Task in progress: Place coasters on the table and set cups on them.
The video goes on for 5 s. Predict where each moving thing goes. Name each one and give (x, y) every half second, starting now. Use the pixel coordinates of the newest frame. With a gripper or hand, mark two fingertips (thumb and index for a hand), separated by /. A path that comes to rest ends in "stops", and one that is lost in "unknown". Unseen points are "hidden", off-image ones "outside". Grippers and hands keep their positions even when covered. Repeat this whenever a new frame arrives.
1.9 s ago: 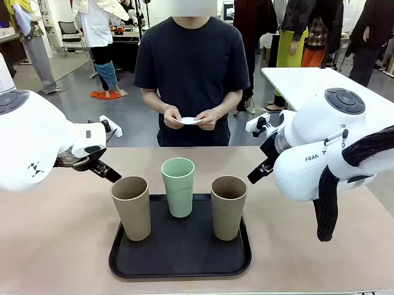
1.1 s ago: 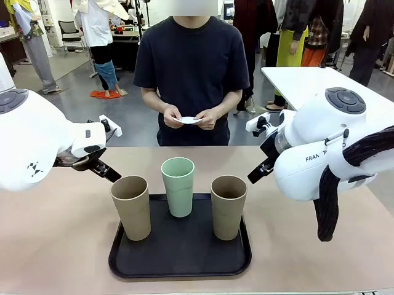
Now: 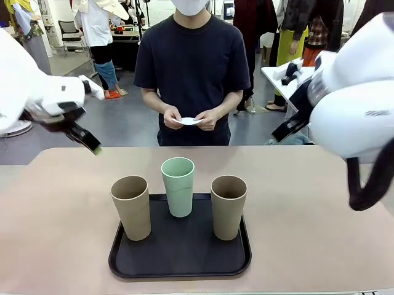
white scalloped coaster: (188, 121) (188, 121) (188, 121) (187, 121) (187, 121) (187, 120) (188, 120) (221, 131) (274, 154) (303, 171) (301, 172)
stack of white coasters: (187, 122) (187, 122) (187, 122) (186, 122) (186, 121) (186, 121) (185, 121) (184, 121) (183, 121) (180, 121) (177, 121)
hand on the left: (180, 120)/(183, 125) (180, 120)/(183, 125) (180, 120)/(183, 125) (179, 120)/(182, 125) (178, 120)/(182, 124) (178, 119)/(182, 124) (178, 119)/(182, 124) (177, 119)/(183, 124) (175, 119)/(183, 124) (172, 120)/(180, 124) (168, 120)/(175, 124)
hand on the right: (195, 119)/(195, 125) (195, 119)/(195, 125) (195, 119)/(194, 125) (194, 119)/(194, 125) (195, 119)/(194, 124) (196, 119)/(193, 124) (199, 118)/(195, 124) (231, 128)/(231, 132) (277, 147)/(281, 148) (278, 154)/(281, 153) (224, 136)/(223, 137)
robot's left gripper: (98, 151)/(77, 138) (75, 120)/(51, 103) (84, 123)/(63, 112) (53, 96)/(52, 112) outside/(2, 135) outside outside stops
robot's right gripper: (301, 125)/(277, 139) (330, 108)/(301, 127) (322, 113)/(295, 126) (341, 122)/(334, 108) (382, 131)/outside outside outside stops

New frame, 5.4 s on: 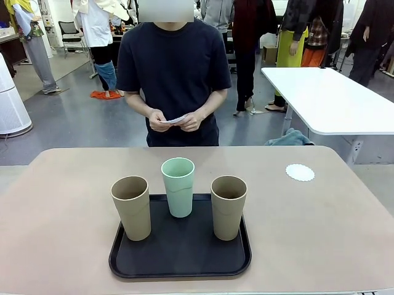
stack of white coasters: (174, 120) (171, 120) (175, 120) (180, 120) (184, 120) (188, 120) stops
hand on the left: (164, 121)/(171, 125) (162, 121)/(169, 125) (167, 121)/(173, 125) (172, 121)/(177, 125) (176, 120)/(181, 125) (181, 120)/(185, 125) stops
hand on the right: (181, 122)/(176, 125) (179, 122)/(174, 125) (184, 121)/(179, 125) (188, 120)/(185, 124) (191, 118)/(191, 123) (195, 117)/(196, 122) (195, 118)/(196, 123) stops
robot's right gripper: outside outside outside outside (373, 103)/(358, 111) (341, 135)/(334, 154) (345, 131)/(338, 149) (299, 122)/(302, 147) (269, 133)/(271, 154) (265, 158)/(267, 178) (265, 158)/(267, 178)

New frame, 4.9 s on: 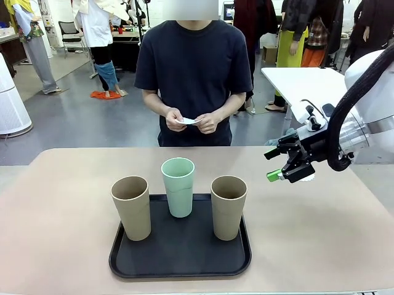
robot's right gripper: (265, 158)/(267, 178) (259, 163)/(264, 185) (258, 181)/(265, 204) (256, 184)/(263, 207) (254, 184)/(262, 207) (246, 185)/(256, 208) (242, 188)/(253, 209) (234, 192)/(245, 213) (228, 196)/(240, 216) (226, 198)/(238, 218) (225, 203)/(239, 224)

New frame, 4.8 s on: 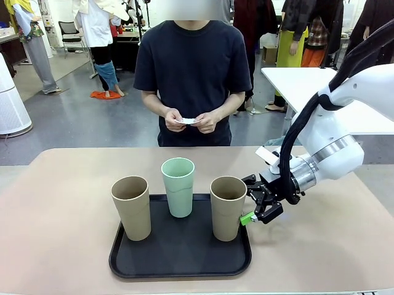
brown cup: (228, 208) (228, 208) (227, 208) (227, 204) (230, 198) (261, 157) (283, 125) (281, 128) (293, 121) (305, 114) (308, 114)
robot's right gripper: (227, 201)/(240, 222) (221, 203)/(236, 224) (215, 203)/(230, 224) (216, 212)/(222, 219) (217, 202)/(229, 220) (251, 152)/(259, 172) (270, 123)/(278, 143) (270, 126)/(277, 145) (305, 113)/(309, 124) (301, 113)/(303, 121) (304, 114)/(304, 122)

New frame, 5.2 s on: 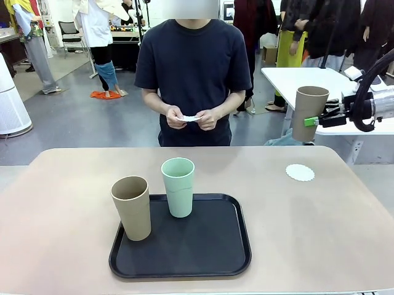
brown cup: (308, 114) (312, 117) (316, 119) (313, 132) (312, 135) (310, 138) (308, 142) (305, 148) (304, 151) stops
robot's right gripper: (304, 114)/(305, 122) (304, 114)/(305, 122) (312, 119)/(313, 129) (307, 131)/(309, 142) (306, 133)/(307, 144) (305, 135)/(306, 145) (302, 143)/(304, 153) (300, 147)/(303, 157) (299, 150)/(301, 159) (299, 151)/(301, 161) (300, 152)/(303, 163)

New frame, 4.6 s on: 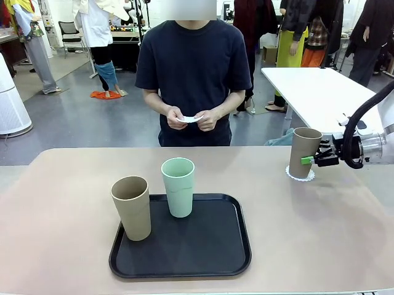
robot's right gripper: (299, 151)/(301, 161) (300, 153)/(304, 164) (301, 154)/(305, 166) (305, 158)/(309, 172) (312, 160)/(316, 174) (325, 159)/(329, 173) (361, 131)/(363, 147) (353, 115)/(352, 129) (346, 112)/(338, 125) (345, 112)/(329, 122) (344, 111)/(329, 122)

